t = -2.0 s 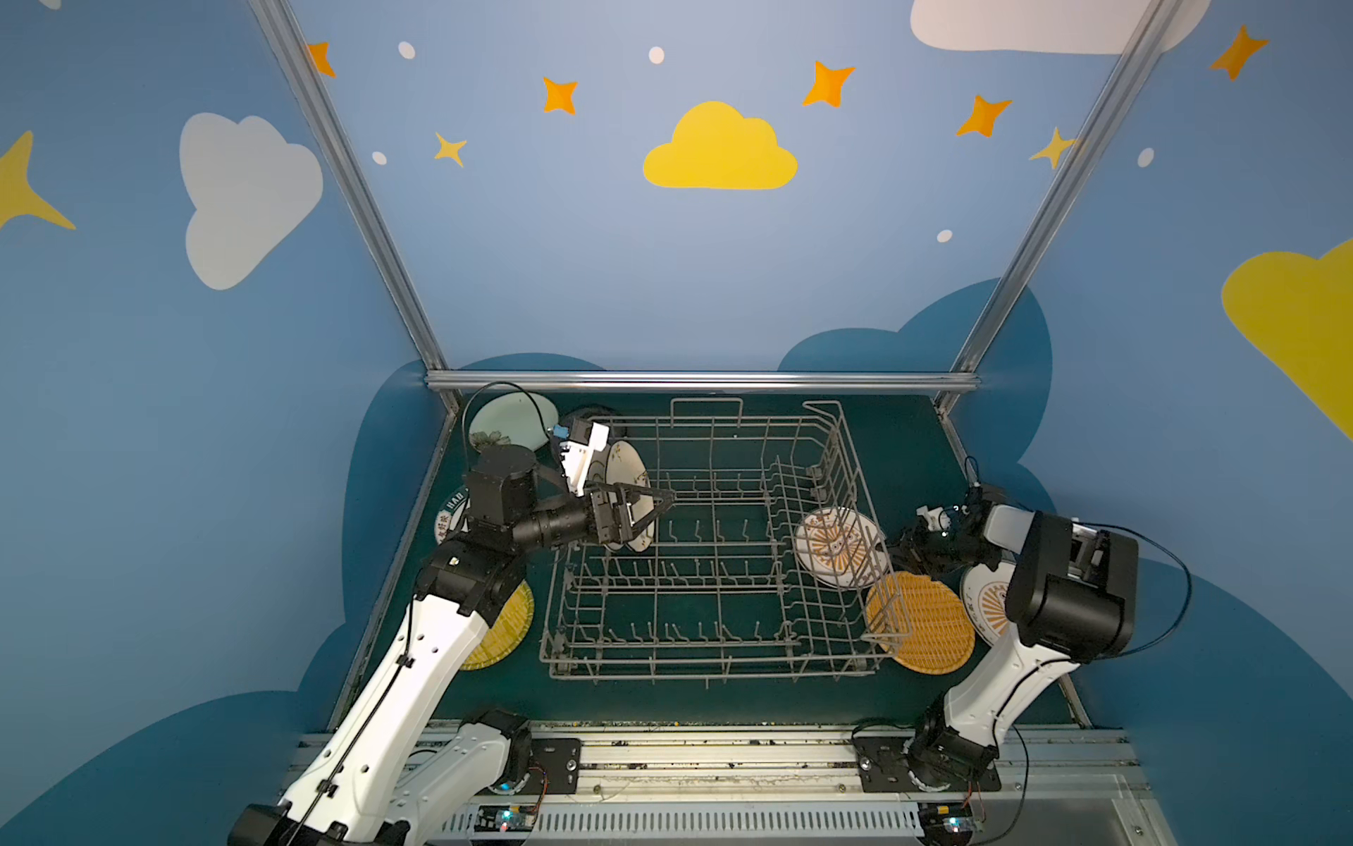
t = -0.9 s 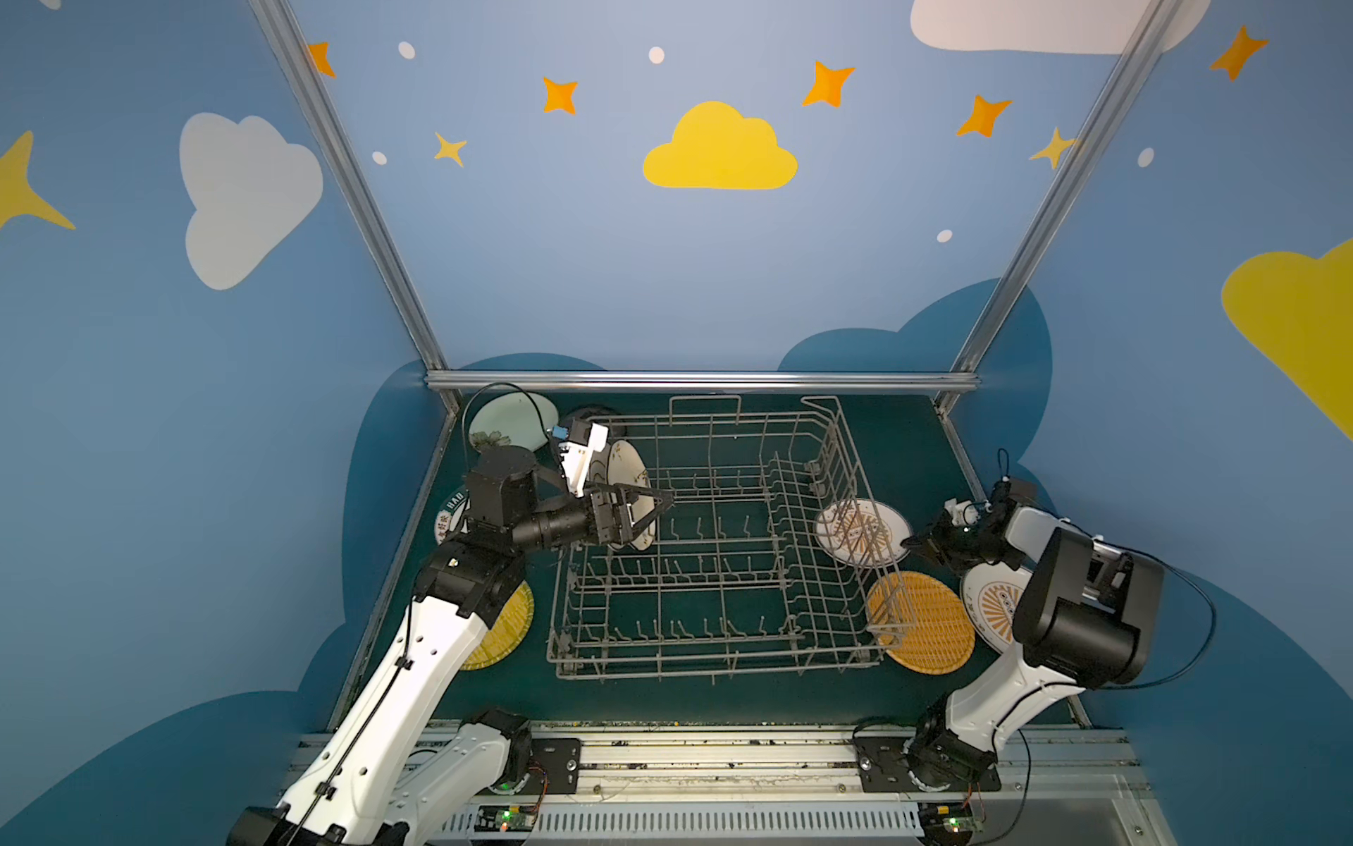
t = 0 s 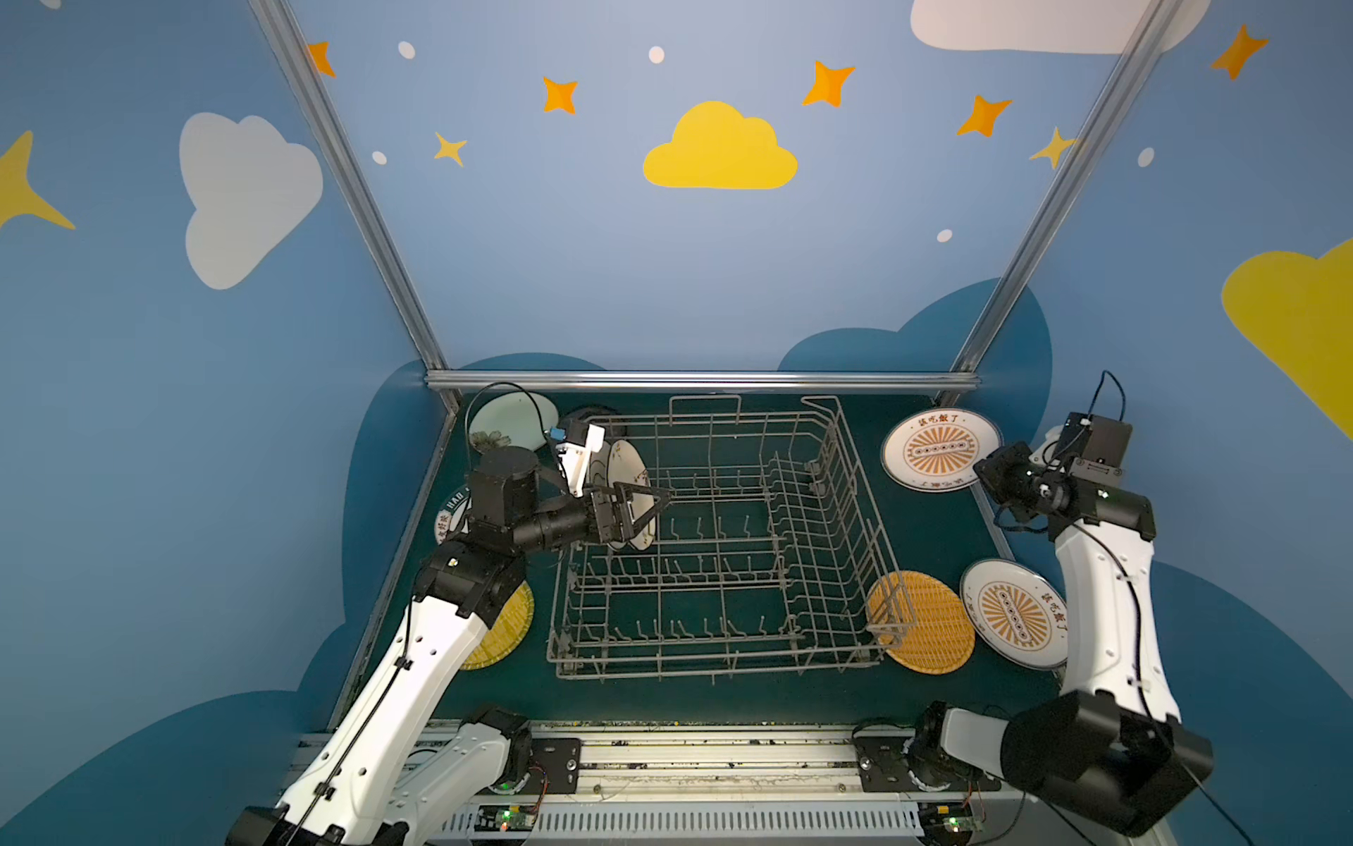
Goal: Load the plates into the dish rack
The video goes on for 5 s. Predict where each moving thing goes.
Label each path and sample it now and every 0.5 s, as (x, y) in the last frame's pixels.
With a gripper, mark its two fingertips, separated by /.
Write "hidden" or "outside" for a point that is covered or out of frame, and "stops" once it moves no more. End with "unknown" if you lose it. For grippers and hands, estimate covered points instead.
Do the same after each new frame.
white plate with orange sunburst: (941, 450) (899, 385) (836, 409) (773, 433) (747, 446) (740, 446) (729, 450) (666, 455) (632, 470) (640, 472) (646, 475)
left gripper: (672, 495)/(668, 505) (662, 497)/(657, 508) (686, 482)/(682, 493) (711, 467)/(707, 478) (719, 454)/(715, 464) (712, 450)/(710, 457) (702, 457)/(700, 463) (638, 459)/(638, 465) (616, 467)/(609, 472) (637, 459)/(628, 463) (649, 461)/(640, 463)
right gripper: (975, 465)/(977, 472) (943, 406)/(945, 412) (883, 423)/(885, 429) (823, 440)/(825, 446) (795, 449)/(797, 455) (789, 450)/(791, 457) (774, 436)/(778, 448) (784, 446)/(789, 459) (779, 451)/(783, 464) (759, 473)/(763, 488) (759, 478)/(763, 493)

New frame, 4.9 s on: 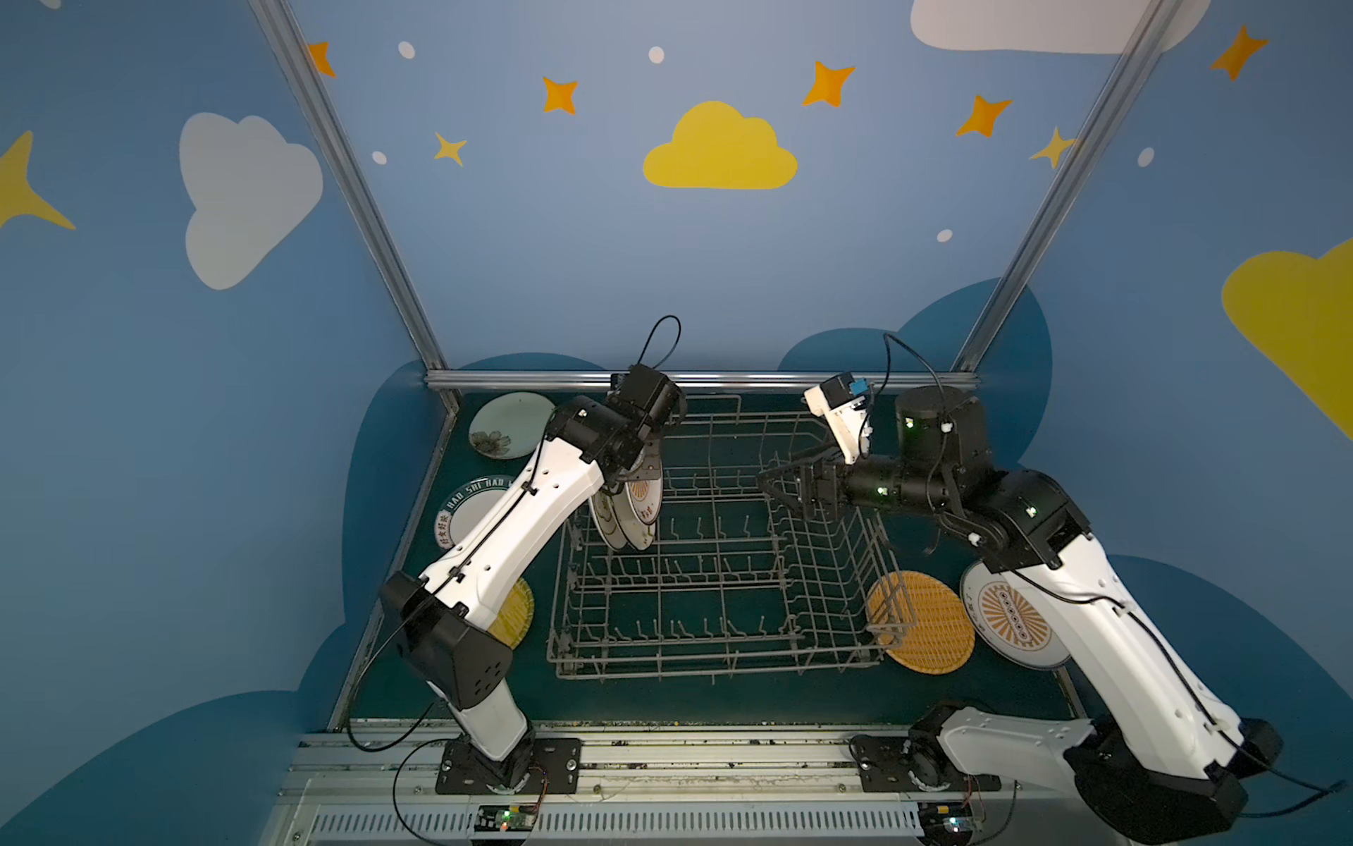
white plate with orange sunburst: (645, 474) (651, 482) (655, 489) stops
left gripper: (647, 459)/(638, 461) (655, 467)/(647, 470) (660, 472)/(651, 474) (663, 485)/(652, 487) (668, 486)/(648, 488) (666, 474)/(642, 477) (656, 454)/(640, 462) (692, 476)/(686, 486) (727, 504)/(723, 515) (740, 511)/(736, 522) (748, 516)/(744, 527)
right gripper: (759, 478)/(763, 493) (759, 478)/(763, 493) (757, 478)/(761, 493) (755, 478)/(759, 493) (755, 478)/(759, 493) (755, 478)/(759, 493) (755, 476)/(759, 491) (780, 474)/(784, 487) (912, 501)/(914, 515) (974, 573)/(974, 593) (975, 609)/(972, 632)

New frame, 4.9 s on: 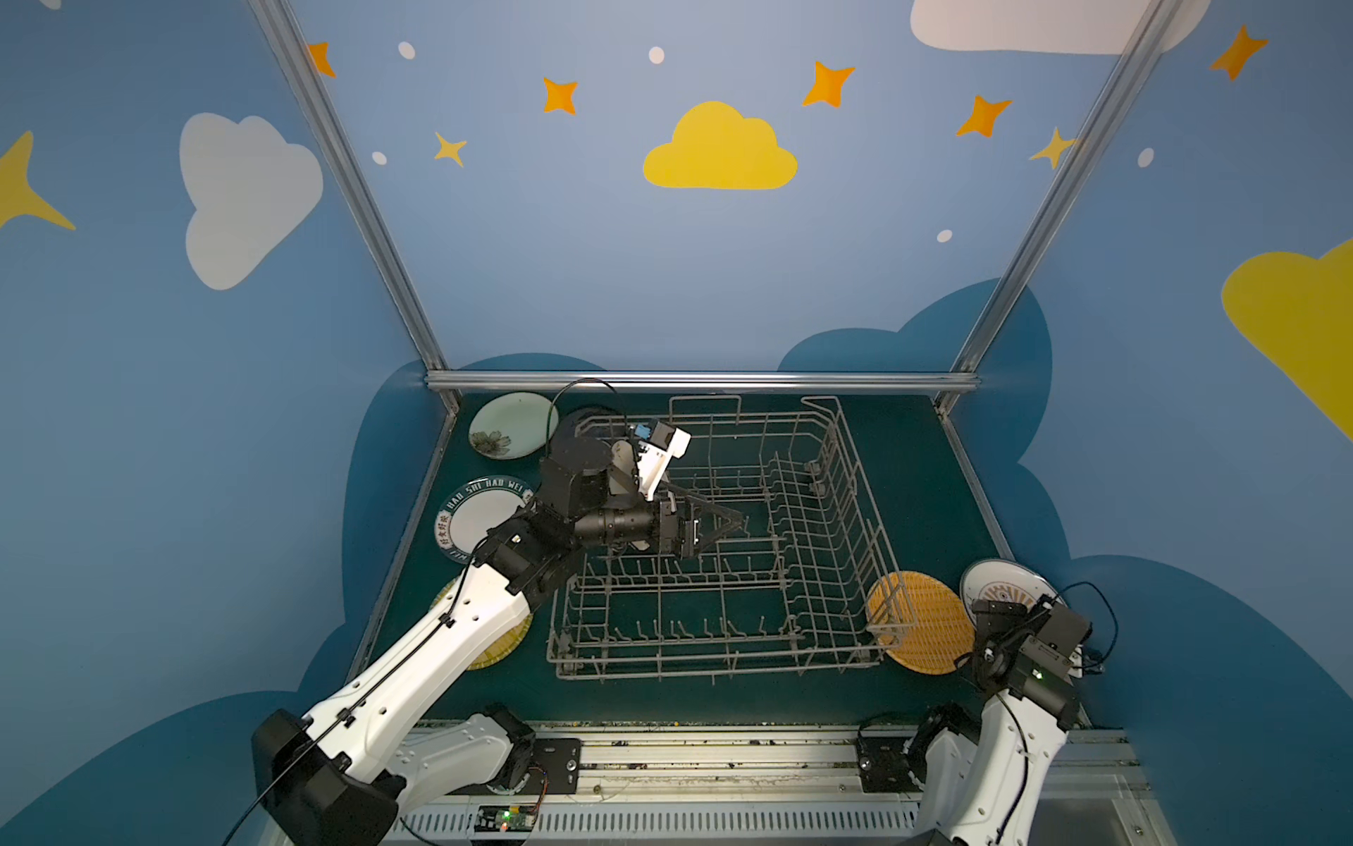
white plate with orange sunburst: (1015, 613) (1015, 613) (1017, 605) (1015, 592) (1013, 546) (952, 430) (836, 389) (714, 453) (711, 447) (685, 439) (670, 442)
left gripper: (748, 516)/(744, 527) (748, 516)/(744, 527) (745, 515)/(741, 525) (741, 513)/(737, 524) (735, 509)/(731, 520) (714, 491)/(710, 501) (698, 474)/(694, 484) (690, 463)/(686, 472) (670, 453)/(668, 459) (649, 448)/(646, 454) (651, 453)/(645, 457)
right gripper: (973, 607)/(970, 630) (983, 615)/(979, 637) (989, 615)/(986, 630) (993, 610)/(991, 619) (1000, 568)/(1000, 576) (968, 468)/(969, 476) (882, 425)/(884, 431) (773, 462)/(775, 469) (770, 458)/(774, 466) (780, 445)/(785, 458) (792, 438)/(796, 455)

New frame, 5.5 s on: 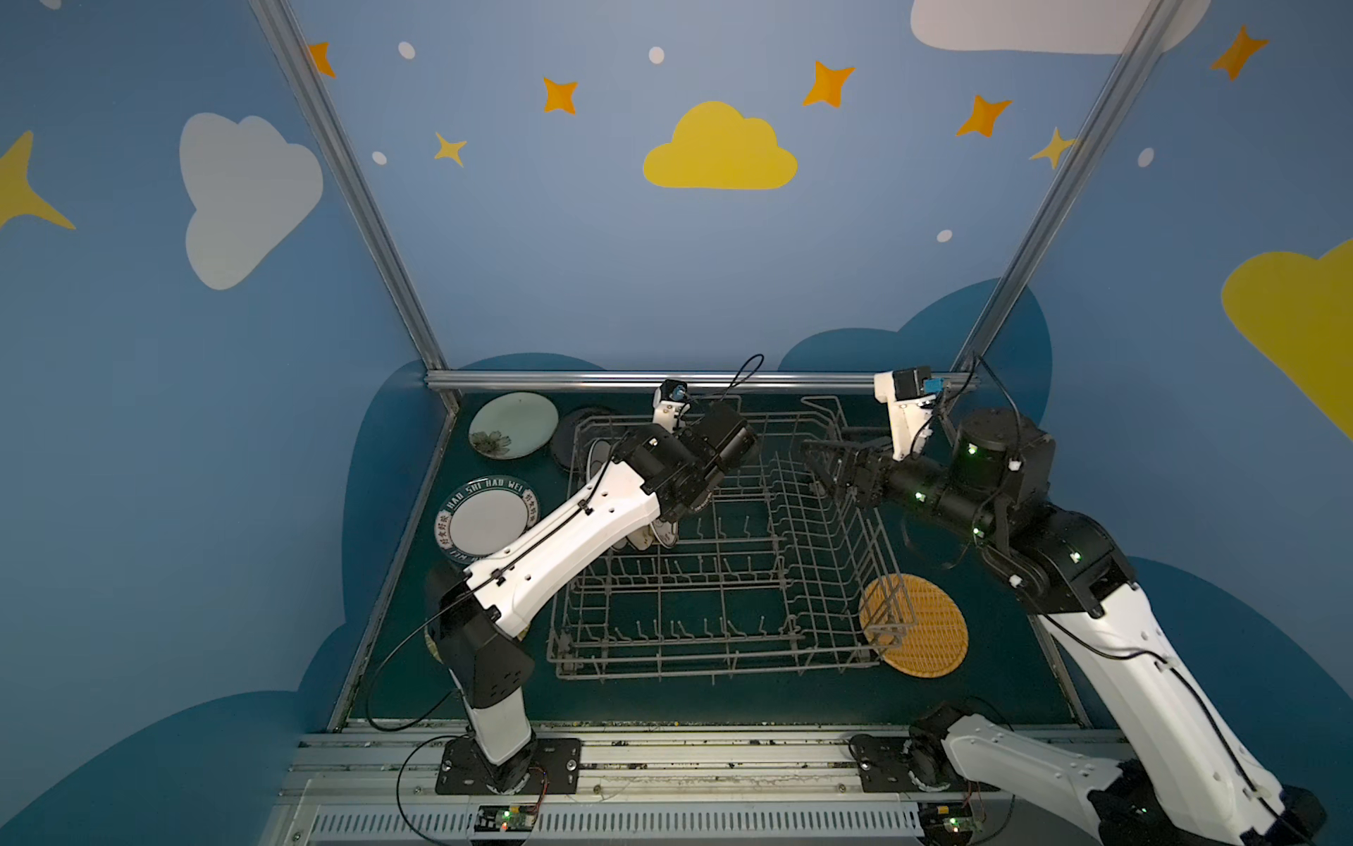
white plate with orange sunburst: (681, 463) (682, 475) (681, 484) stops
left gripper: (687, 470)/(679, 470) (688, 475)/(680, 475) (689, 481)/(681, 481) (689, 485)/(681, 485) (699, 490)/(679, 490) (702, 484)/(677, 484) (697, 472)/(673, 472) (662, 465)/(647, 470) (646, 460)/(638, 468) stops
right gripper: (801, 444)/(805, 461) (803, 444)/(808, 461) (805, 444)/(809, 461) (805, 444)/(810, 461) (805, 444)/(810, 461) (805, 444)/(810, 461) (805, 444)/(810, 461) (805, 443)/(810, 460) (862, 448)/(864, 465) (956, 459)/(953, 476) (949, 522)/(949, 540)

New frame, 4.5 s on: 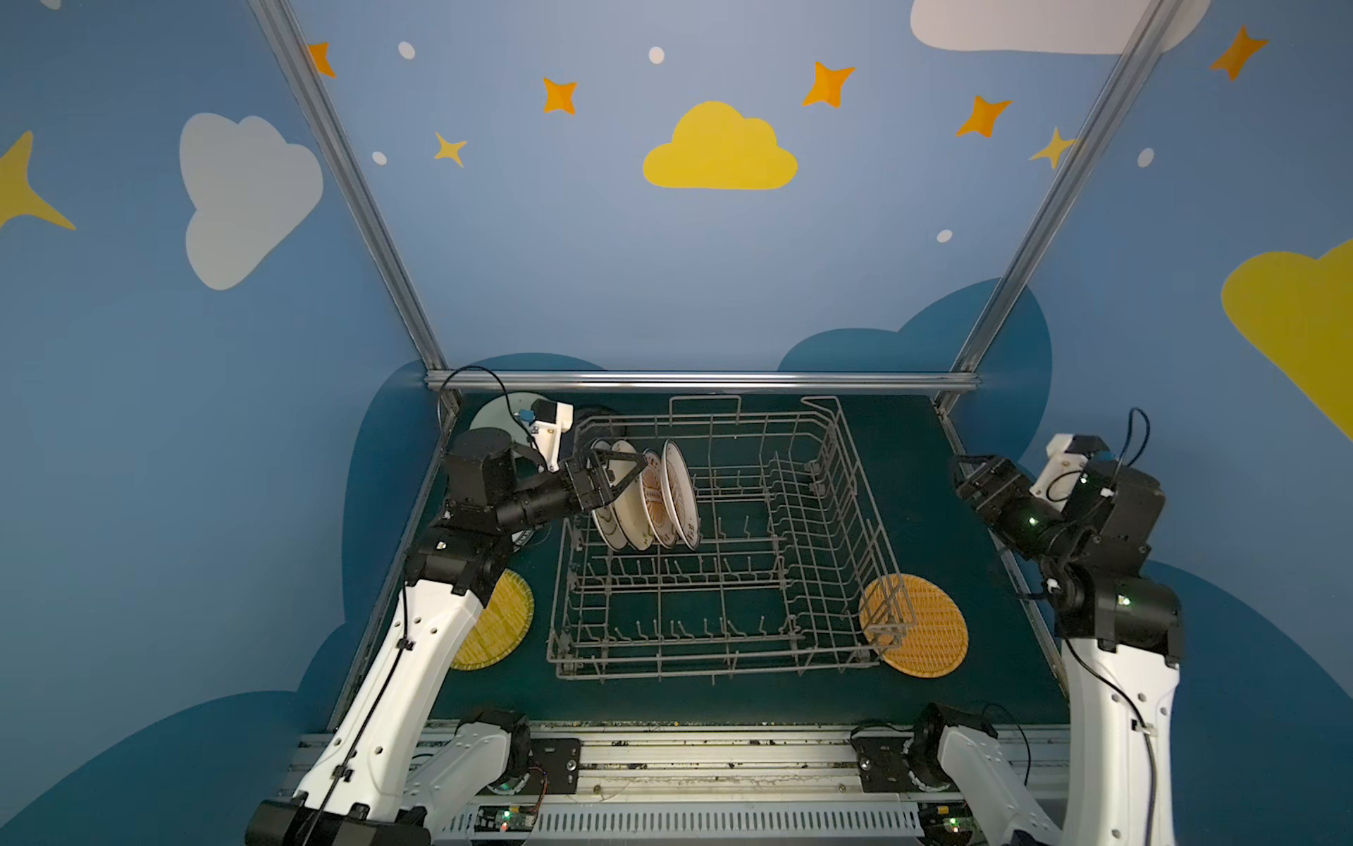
orange woven plate: (913, 626) (913, 626) (913, 626) (904, 611) (890, 589) (877, 568) (892, 558) (959, 558) (1010, 460) (869, 406) (759, 446)
left gripper: (649, 455)/(645, 465) (651, 455)/(647, 465) (653, 455)/(648, 465) (653, 455)/(649, 465) (648, 452)/(645, 463) (642, 448)/(640, 459) (641, 446)/(638, 457) (641, 446)/(638, 457) (641, 446)/(638, 457) (643, 446)/(641, 457) (676, 467)/(672, 478)
right gripper: (956, 459)/(953, 476) (949, 522)/(949, 540) (943, 584)/(945, 605) (933, 604)/(935, 620) (922, 587)/(924, 598) (910, 579)/(912, 588) (925, 578)/(928, 585) (983, 559)/(983, 567) (1033, 485)/(1033, 493) (913, 425)/(915, 431) (805, 450)/(808, 457)

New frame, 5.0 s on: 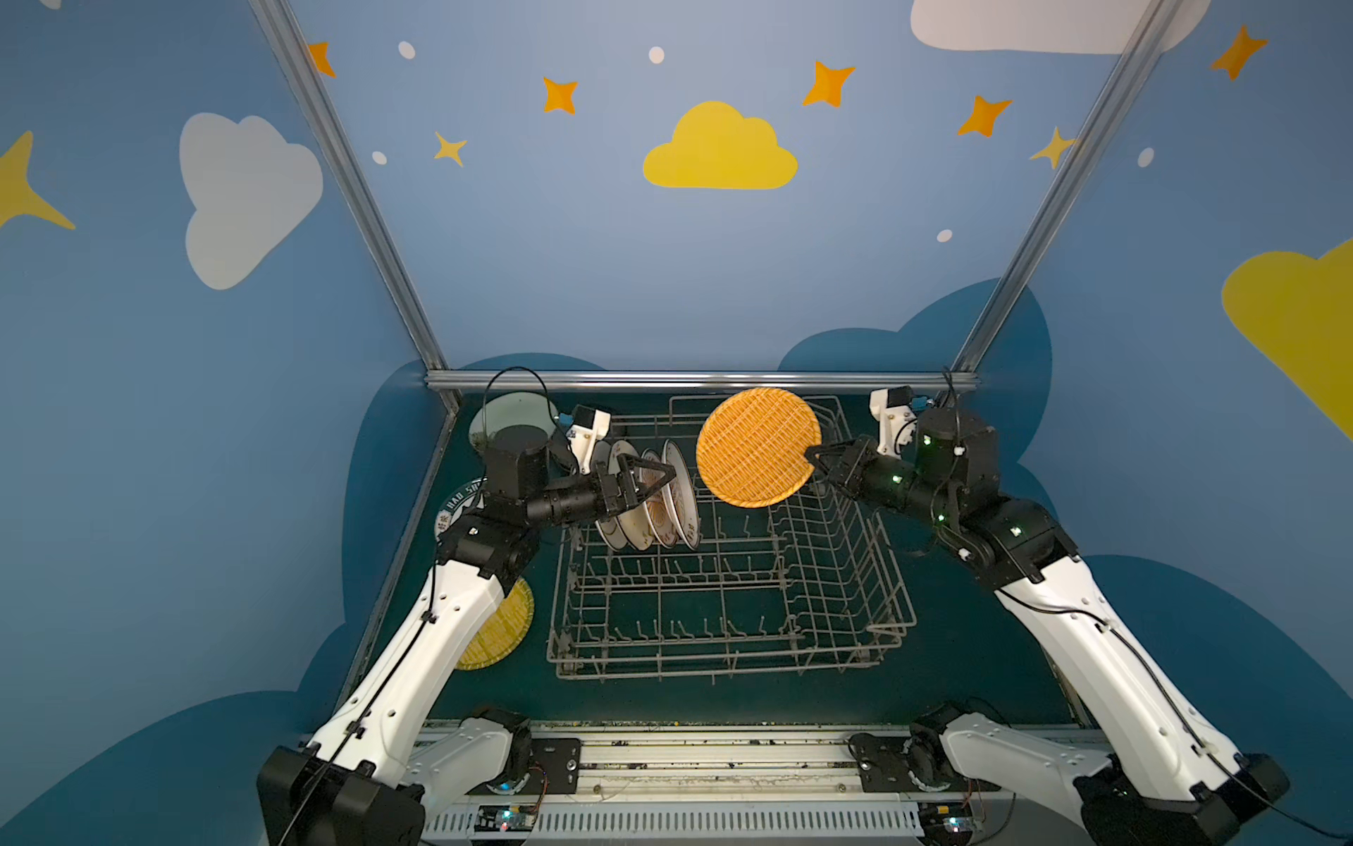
orange woven plate: (759, 446) (753, 455) (740, 451) (726, 449) (707, 450) (701, 456) (703, 466) (706, 476) (708, 489) (708, 497) (707, 501)
left gripper: (676, 467)/(672, 478) (700, 478)/(696, 489) (701, 470)/(697, 479) (698, 463)/(694, 471) (680, 463)/(677, 470) (683, 466)/(679, 470) (701, 470)/(694, 471) (712, 475)/(704, 475) (717, 482)/(708, 482) stops
right gripper: (805, 450)/(808, 457) (801, 459)/(803, 465) (790, 454)/(792, 461) (782, 447)/(785, 455) (793, 431)/(796, 444) (803, 436)/(807, 451) (812, 454)/(816, 469) (813, 467)/(817, 482) stops

